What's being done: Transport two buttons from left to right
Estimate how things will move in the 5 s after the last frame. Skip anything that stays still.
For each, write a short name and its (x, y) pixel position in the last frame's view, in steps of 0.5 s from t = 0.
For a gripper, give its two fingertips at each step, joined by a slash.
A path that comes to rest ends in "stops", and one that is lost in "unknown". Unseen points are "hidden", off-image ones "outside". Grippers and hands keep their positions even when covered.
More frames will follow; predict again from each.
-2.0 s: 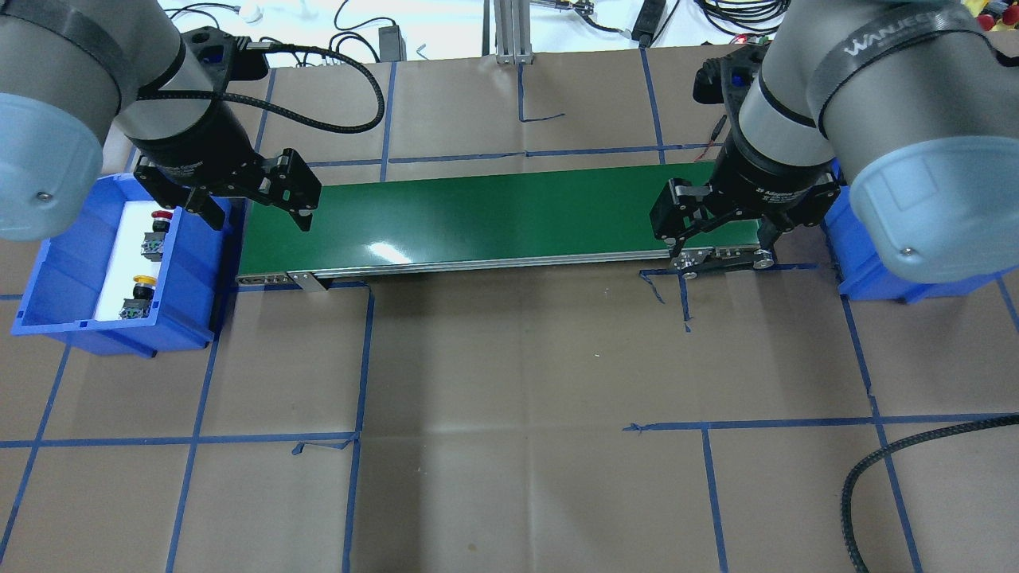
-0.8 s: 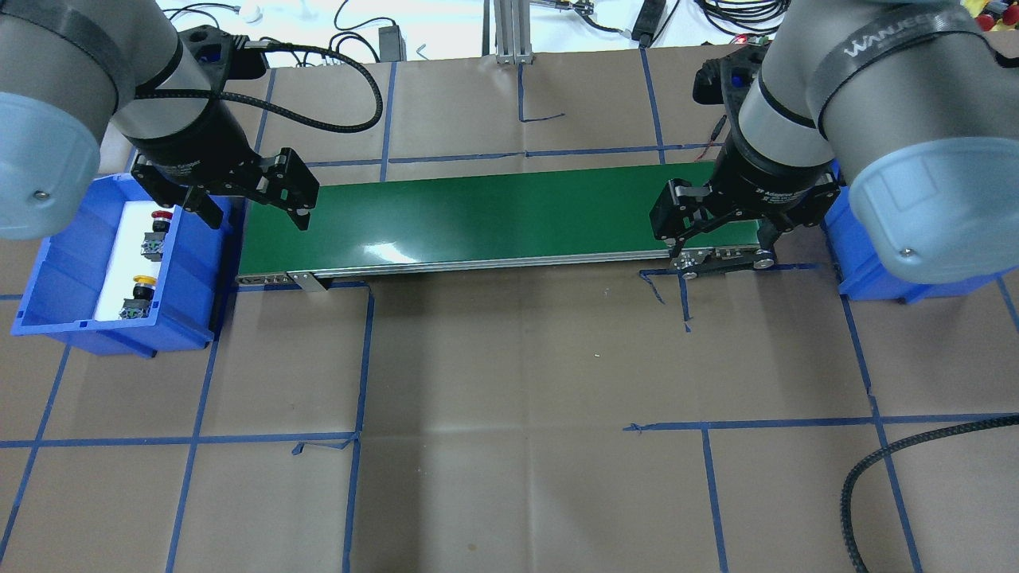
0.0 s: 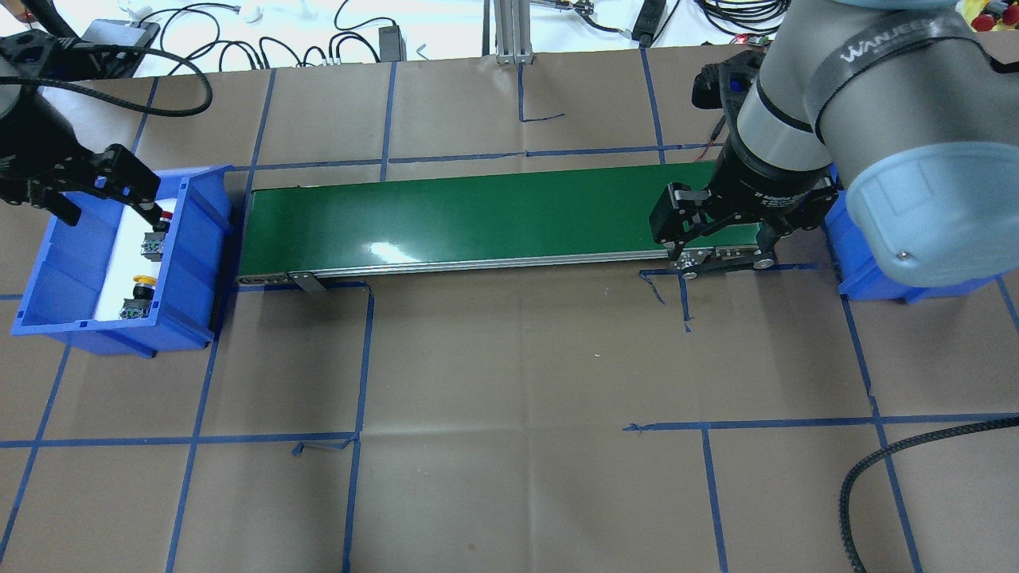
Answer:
yellow-capped push button: (138, 296) (138, 296) (138, 296) (138, 296) (138, 296) (138, 296) (138, 296) (129, 296) (72, 263) (25, 223) (117, 193)
robot's left gripper: (81, 219)/(157, 218) outside/(68, 240) (32, 244)/(94, 240) (80, 256)/(139, 253) (102, 271)/(157, 269) (120, 288)/(173, 286) (130, 291)/(170, 290) (134, 290)/(154, 289) (77, 251)/(98, 250) (33, 212)/(56, 211) (126, 179)/(149, 179)

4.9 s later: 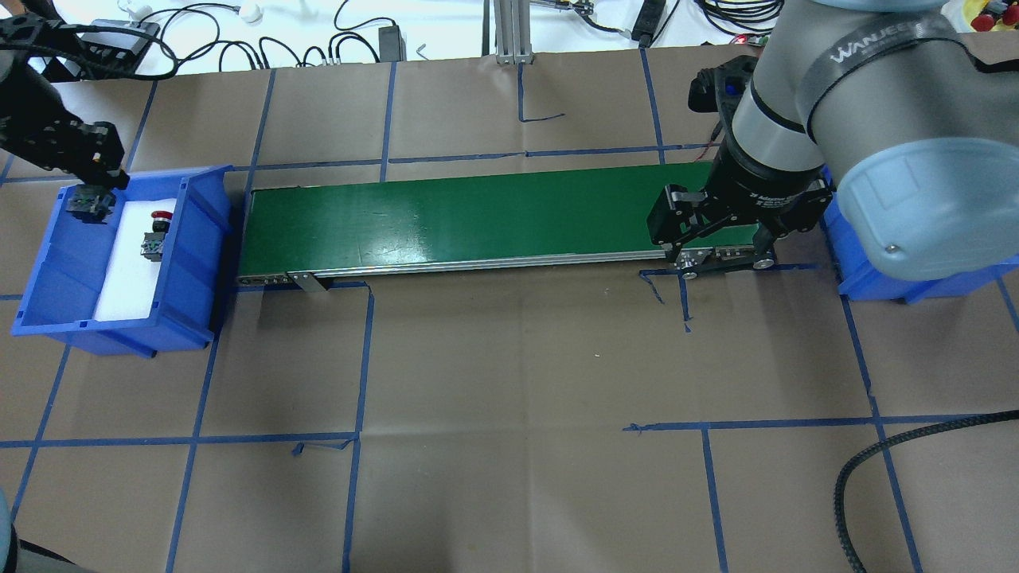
yellow-capped push button: (92, 194) (224, 186) (260, 194) (283, 204) (306, 214) (324, 216) (338, 215) (351, 214) (365, 213) (379, 213) (392, 212)
robot's left gripper: (100, 185)/(123, 184) (229, 176)/(252, 176) (280, 197)/(301, 197) (298, 212)/(319, 211) (293, 207)/(325, 205) (258, 175)/(317, 173) (226, 163)/(293, 160) (172, 165)/(238, 162) (92, 187)/(155, 185) (71, 196)/(132, 196) (90, 211)/(147, 210)

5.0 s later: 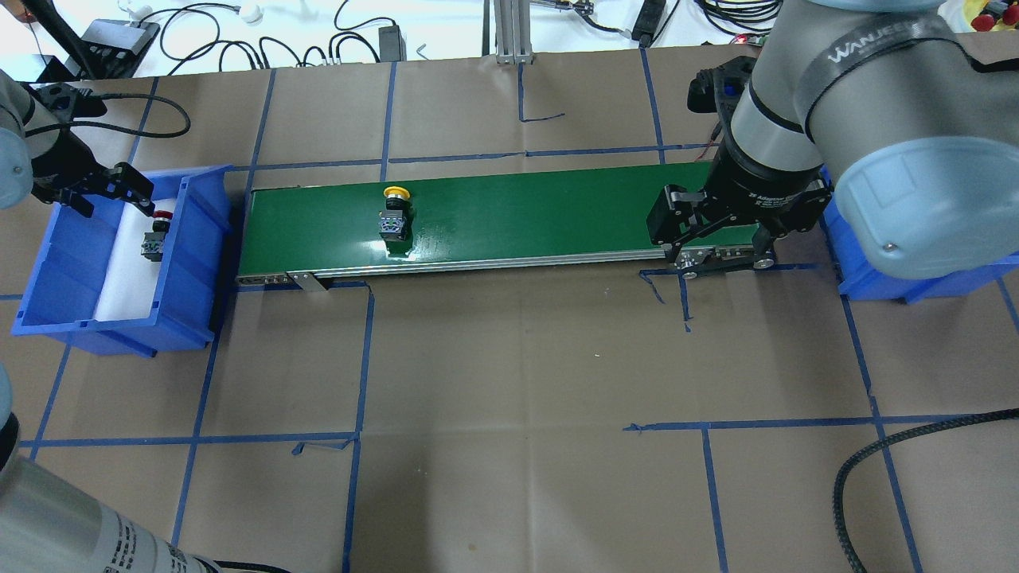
yellow-capped push button: (393, 212) (408, 211) (421, 210) (435, 209) (450, 208) (464, 207) (477, 206) (492, 205) (506, 204) (521, 204) (535, 202)
red-capped push button: (156, 234) (156, 234) (156, 234) (147, 227) (139, 220) (111, 211) (87, 201) (155, 187) (231, 183) (268, 199) (292, 211)
robot's left gripper: (92, 212)/(149, 211) (117, 227)/(170, 225) (131, 235)/(181, 233) (147, 235)/(173, 234) (142, 223)/(165, 223) (108, 210)/(133, 209) (79, 198)/(107, 197) (147, 186)/(175, 183) (227, 183)/(255, 180) (260, 203)/(287, 199) (284, 214)/(309, 211)
robot's right gripper: (673, 254)/(754, 248) (673, 254)/(754, 248) (670, 250)/(750, 244) (666, 245)/(744, 239) (658, 232)/(732, 226) (655, 221)/(728, 215) (650, 215)/(721, 209) (643, 206)/(710, 200) (639, 203)/(705, 197) stops

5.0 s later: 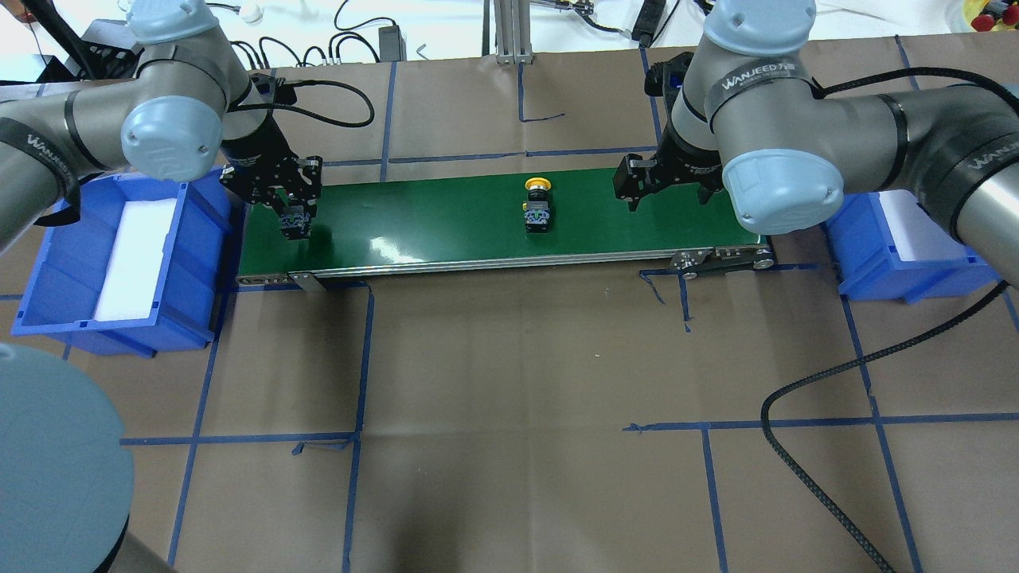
yellow-capped push button: (537, 202) (552, 201) (566, 200) (581, 199) (596, 198) (611, 197) (627, 197) (644, 194) (672, 184) (731, 160) (899, 149)
red-capped push button: (295, 212) (297, 207) (308, 205) (323, 204) (338, 203) (352, 202) (367, 202) (381, 200) (395, 200) (410, 199) (422, 197)
robot's left gripper: (286, 214)/(311, 211) (291, 208)/(315, 207) (283, 204)/(320, 202) (256, 184)/(313, 180) (219, 180)/(287, 174) (204, 204)/(283, 192) (222, 213)/(302, 204) stops
robot's right gripper: (635, 204)/(700, 198) (628, 193)/(689, 188) (627, 183)/(687, 179) (636, 180)/(695, 178) (637, 180)/(696, 180) (626, 185)/(684, 189) (606, 192)/(662, 201) (612, 197)/(665, 205) (651, 205)/(678, 206) (715, 164)/(745, 163) (915, 149)/(948, 145)

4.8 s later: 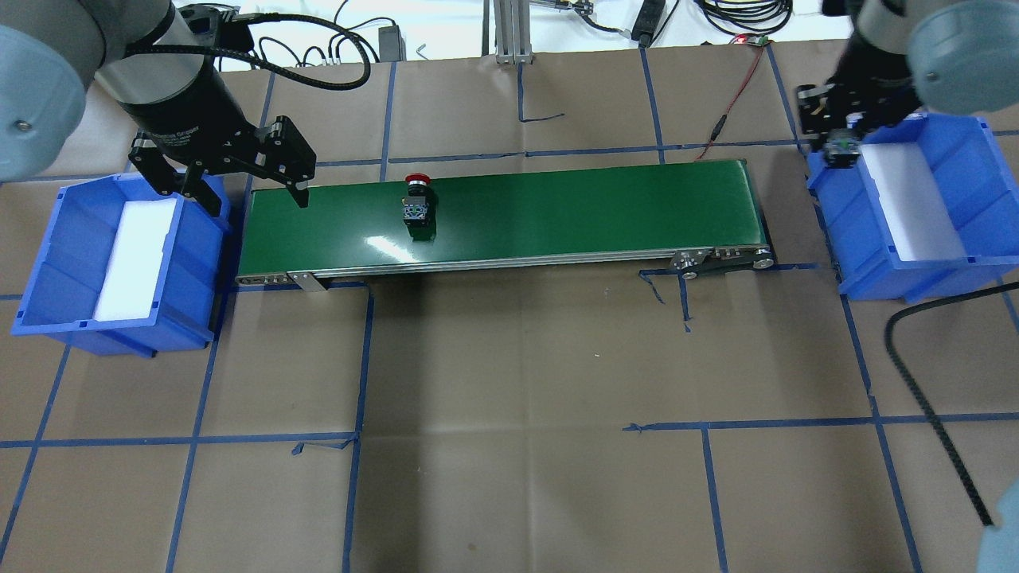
yellow-capped push button: (839, 140) (967, 160) (961, 184) (936, 208) (911, 232) stops
red-capped push button: (416, 197) (430, 197) (444, 196) (459, 195) (473, 194) (488, 194) (502, 193) (517, 193) (530, 192) (544, 191) (558, 189)
robot's right gripper: (823, 146)/(856, 143) (955, 163)/(987, 159) (934, 197)/(963, 192) (905, 235)/(932, 230) (893, 248)/(920, 243) (884, 239)/(928, 232) (911, 212)/(960, 204) (935, 156)/(1004, 142) (877, 122)/(948, 109) (754, 123)/(826, 119) (674, 135)/(746, 138)

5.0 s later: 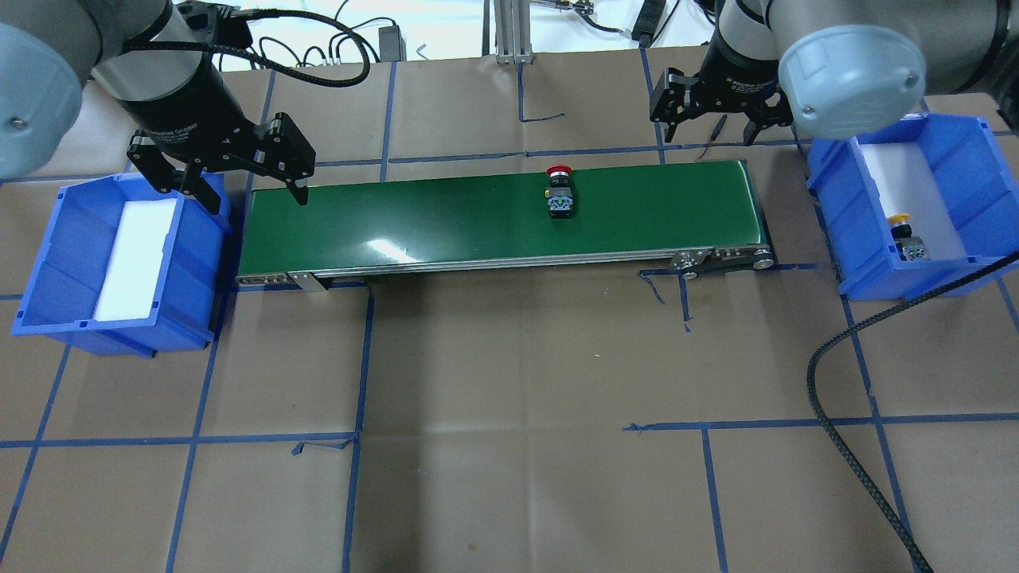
red-capped push button: (559, 189) (572, 188) (586, 187) (600, 186) (613, 186) (627, 185) (641, 185) (655, 185) (694, 164) (816, 130) (925, 114)
robot's right gripper: (673, 136)/(745, 139) (669, 138)/(741, 141) (667, 141)/(738, 144) (654, 157)/(720, 161) (639, 159)/(700, 164) (625, 166)/(682, 172) (620, 178)/(676, 183) (629, 191)/(678, 192) (670, 183)/(696, 182) (794, 131)/(824, 128) (921, 123)/(949, 118)

